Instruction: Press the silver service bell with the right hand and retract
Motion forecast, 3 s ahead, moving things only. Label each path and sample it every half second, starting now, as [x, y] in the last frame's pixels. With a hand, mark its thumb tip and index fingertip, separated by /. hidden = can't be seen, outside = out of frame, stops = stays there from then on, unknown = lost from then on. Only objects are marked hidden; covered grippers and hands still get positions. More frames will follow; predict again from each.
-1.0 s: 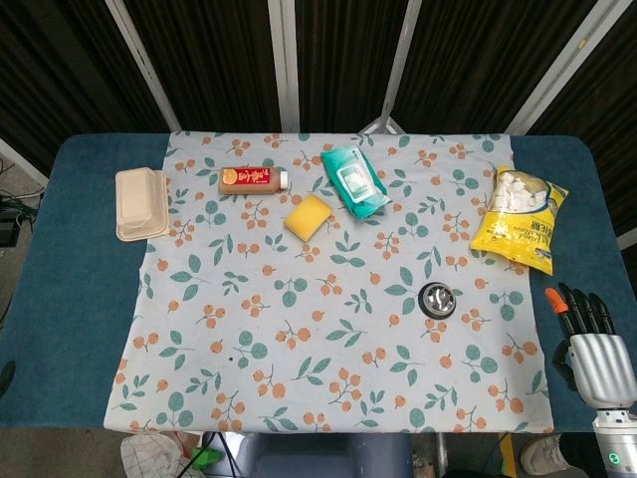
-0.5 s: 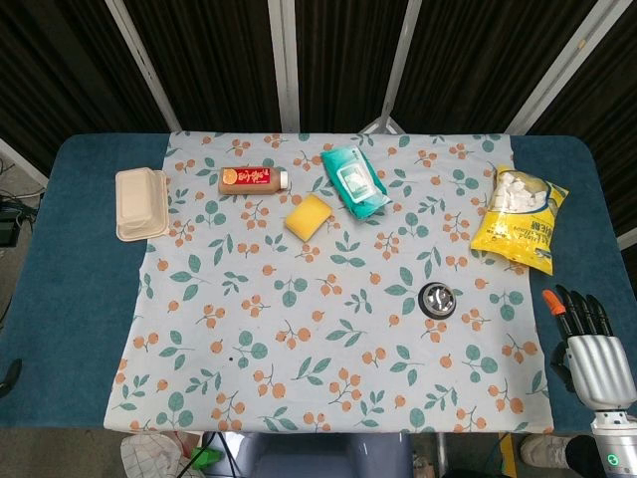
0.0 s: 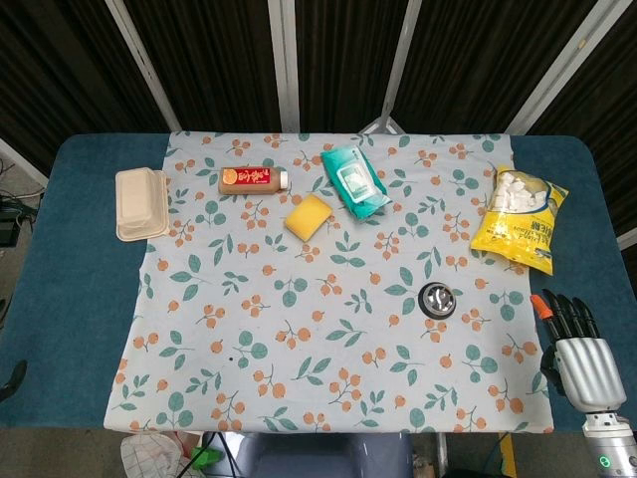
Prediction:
right robot hand: [554, 348]/[533, 298] [497, 322]/[474, 278] [460, 305]/[441, 264] [439, 298]/[423, 262] [433, 300]/[416, 267] [433, 294]/[416, 260] [489, 301]/[469, 257]

